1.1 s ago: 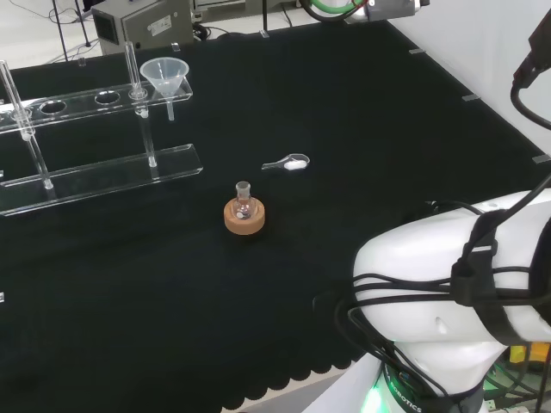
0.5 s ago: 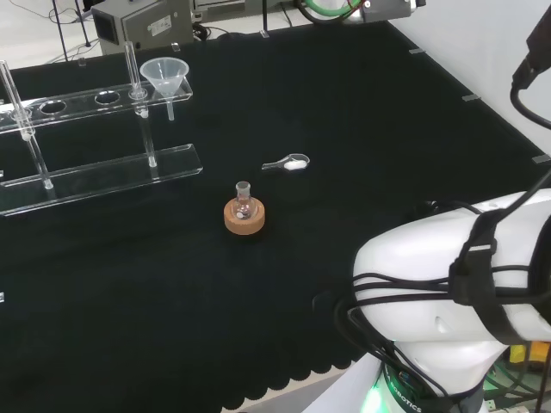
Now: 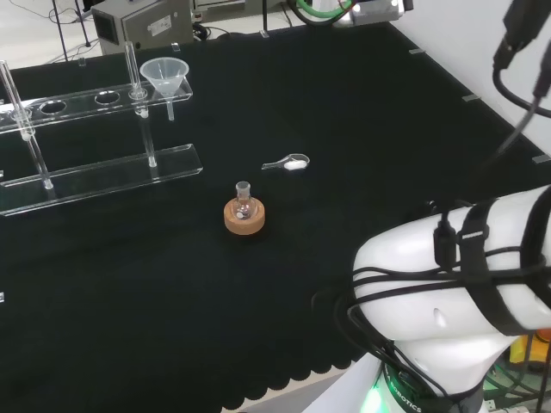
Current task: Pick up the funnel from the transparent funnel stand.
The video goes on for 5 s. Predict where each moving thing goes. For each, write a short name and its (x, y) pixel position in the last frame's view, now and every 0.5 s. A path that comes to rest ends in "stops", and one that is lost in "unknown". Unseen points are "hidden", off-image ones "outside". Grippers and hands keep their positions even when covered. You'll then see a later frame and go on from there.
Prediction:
robot's hand: outside outside outside (210, 12) (183, 26) (170, 46) (159, 60) (154, 70) (157, 73) (156, 73) (167, 78)

